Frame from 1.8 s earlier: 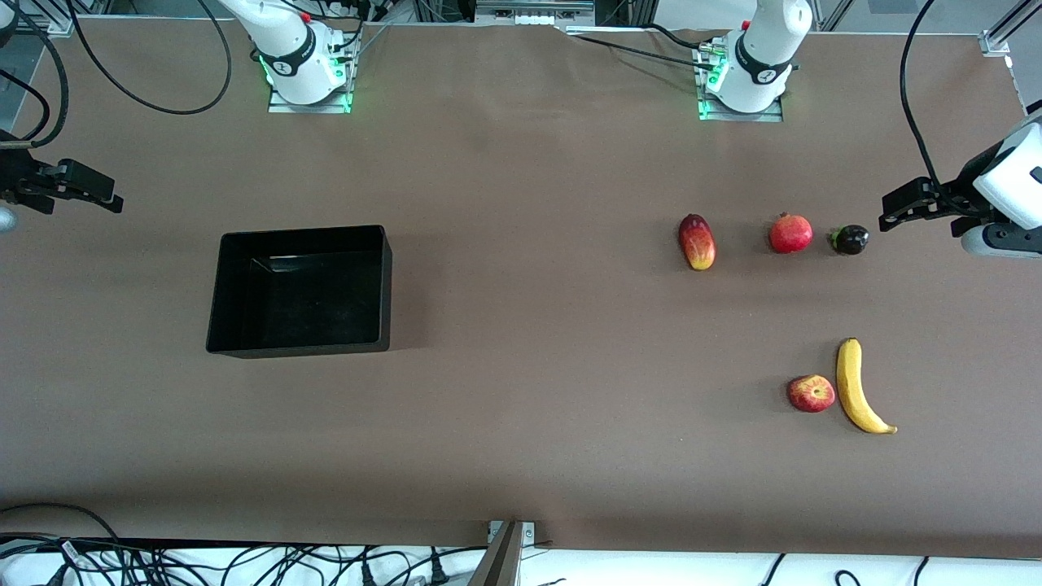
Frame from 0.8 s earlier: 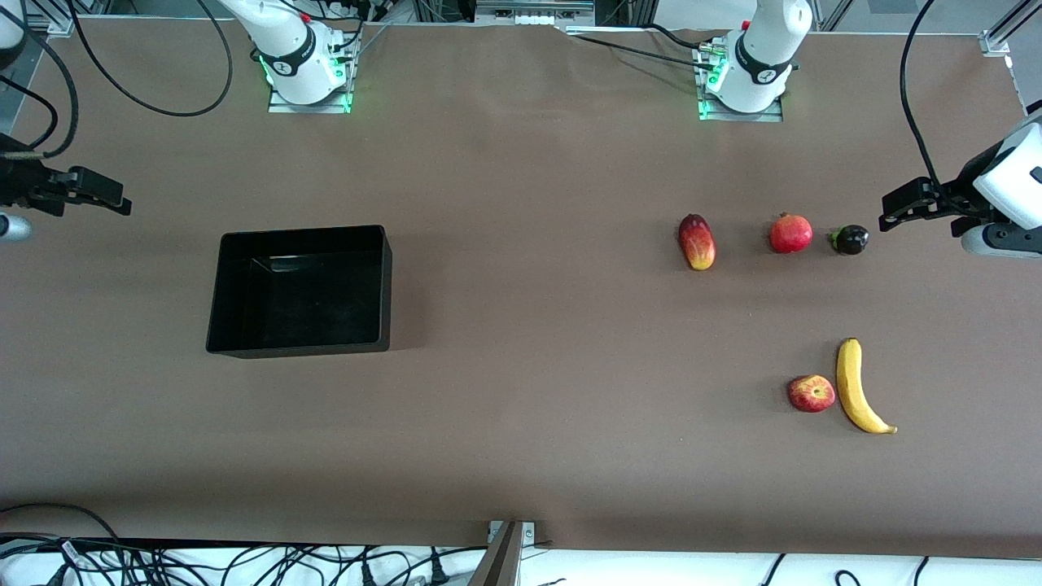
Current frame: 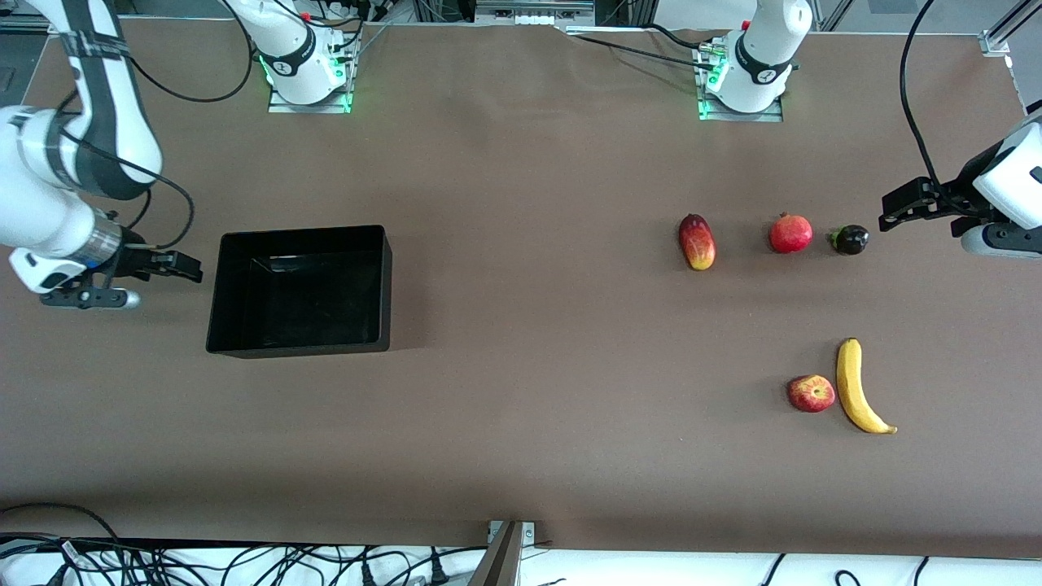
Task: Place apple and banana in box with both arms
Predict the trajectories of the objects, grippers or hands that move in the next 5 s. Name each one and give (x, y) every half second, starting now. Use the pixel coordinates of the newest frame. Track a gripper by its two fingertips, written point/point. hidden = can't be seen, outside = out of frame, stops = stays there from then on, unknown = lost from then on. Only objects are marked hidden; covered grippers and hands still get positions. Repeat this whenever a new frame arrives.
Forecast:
black box: (300, 291) (300, 296) (301, 301) (301, 306) (398, 304) (506, 295) (585, 289) (589, 303) stops
red-yellow apple: (811, 394) (811, 394) (811, 394) (811, 394) (811, 394) (811, 394) (811, 394) (811, 394) (807, 393) (767, 361) hidden
robot's left gripper: (881, 227)/(947, 232) (881, 227)/(947, 232) (879, 228)/(945, 234) (864, 256)/(926, 261) (859, 324)/(917, 326) (827, 368)/(878, 369) (798, 389)/(844, 390) (789, 396)/(832, 396) (789, 399)/(819, 397) (752, 368)/(785, 364) (677, 333)/(710, 323)
robot's right gripper: (149, 276)/(197, 278) (188, 282)/(232, 283) (218, 283)/(235, 284) (231, 292)/(233, 292) (281, 302)/(282, 302) (435, 278)/(437, 278) (505, 277)/(507, 276) (507, 285)/(511, 285) (469, 290)/(506, 294) (298, 282)/(357, 288) (121, 273)/(186, 272)

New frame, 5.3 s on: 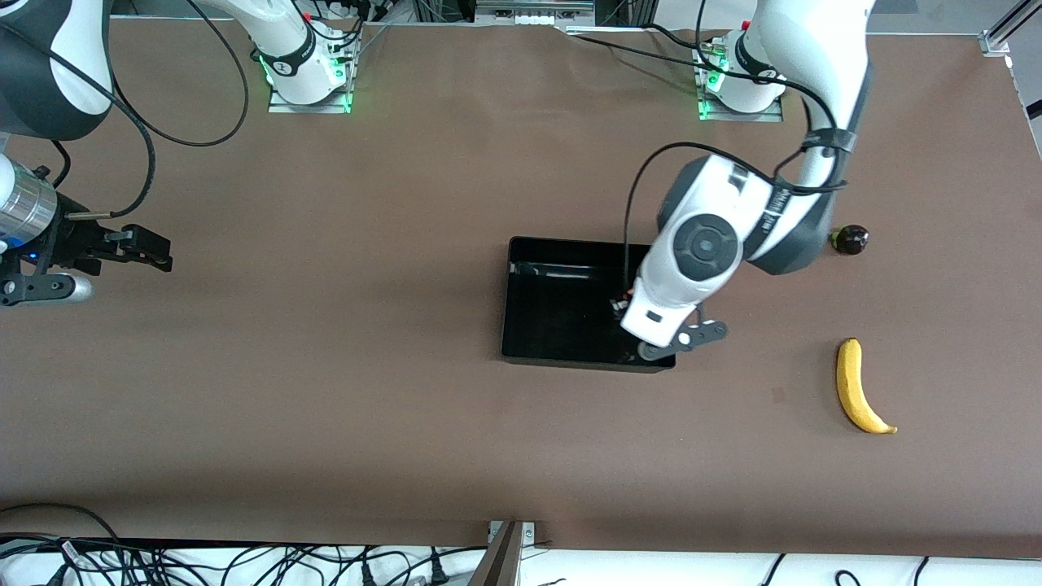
robot's left gripper: (626, 312)/(659, 302) (559, 291)/(591, 287) (556, 296)/(586, 292) (553, 291)/(582, 287) (547, 285)/(575, 282) (547, 285)/(575, 282) (545, 289)/(586, 284) (570, 300)/(614, 289) (688, 342)/(738, 328) (849, 369)/(900, 362) (837, 386)/(886, 385)
robot's right gripper: (100, 268)/(166, 265) (94, 268)/(159, 265) (93, 268)/(157, 266) (95, 266)/(159, 264) (95, 266)/(159, 264) (95, 266)/(159, 264) (95, 266)/(159, 264) (95, 265)/(159, 264) (71, 265)/(139, 264) (76, 260)/(143, 258) (88, 249)/(153, 246)

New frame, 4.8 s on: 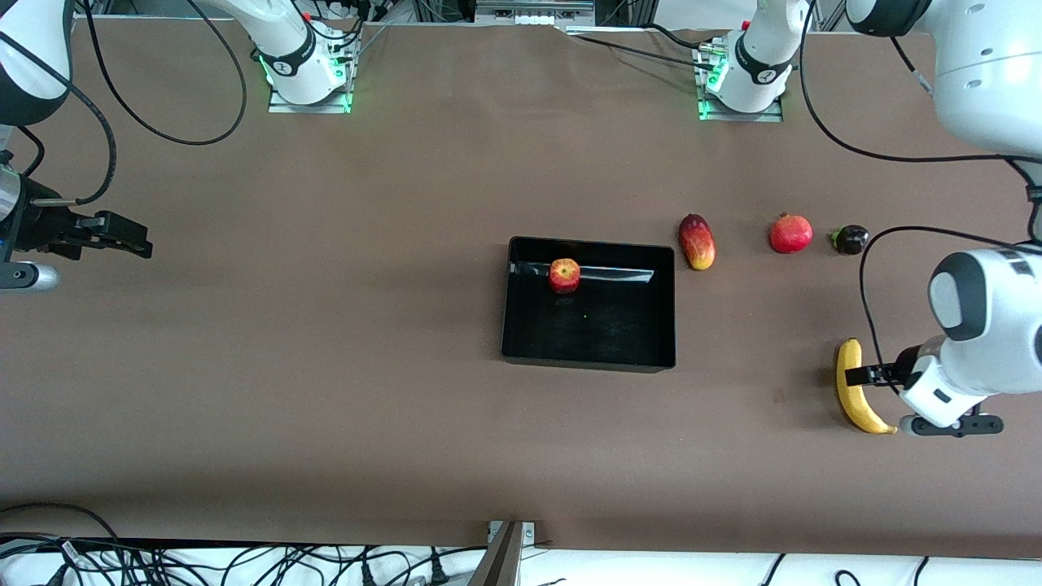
yellow banana: (858, 389) (858, 389) (858, 389) (858, 387) (861, 370) (809, 348) (702, 319) (634, 304) (609, 306) (607, 313) (608, 317)
robot's left gripper: (851, 380)/(901, 377) (827, 397)/(874, 397) (831, 394)/(875, 394) (835, 393)/(857, 393) (844, 372)/(861, 372) (792, 354)/(809, 351) (679, 330)/(695, 324) (619, 308)/(636, 305) (591, 312)/(607, 310) (591, 322)/(606, 320) (592, 325)/(607, 323)
robot's right gripper: (81, 253)/(146, 251) (82, 239)/(146, 234) (70, 210)/(135, 205) (65, 214)/(129, 211) stops

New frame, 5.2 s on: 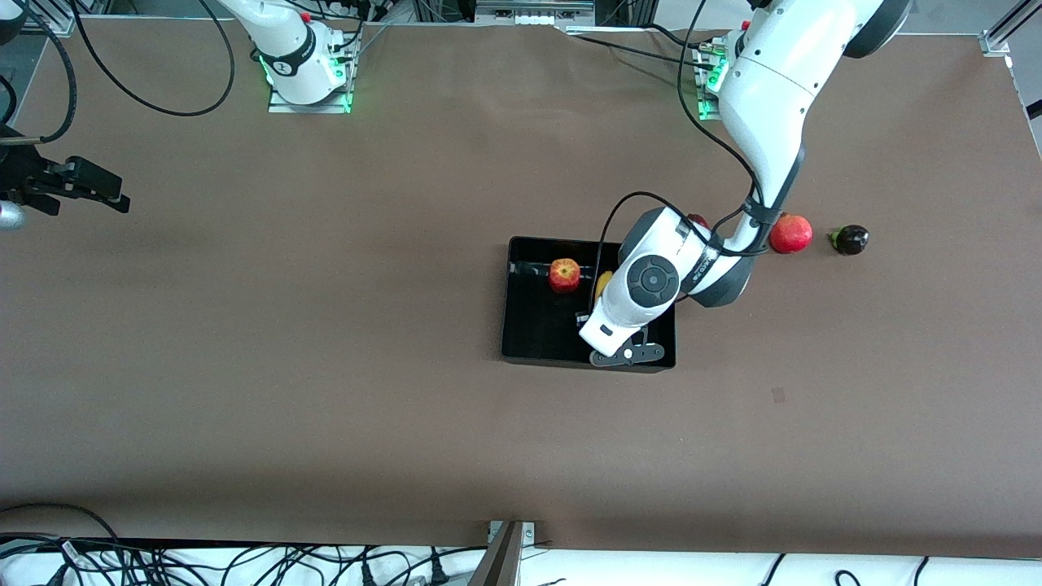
robot's left gripper: (593, 325)/(608, 323) (591, 326)/(613, 324) (586, 330)/(623, 325) (609, 311)/(655, 303) (728, 238)/(787, 226) (855, 175)/(922, 169) (910, 163)/(980, 154) (896, 170)/(963, 162) (893, 165)/(960, 156) (885, 166)/(951, 160) (898, 166)/(964, 163)

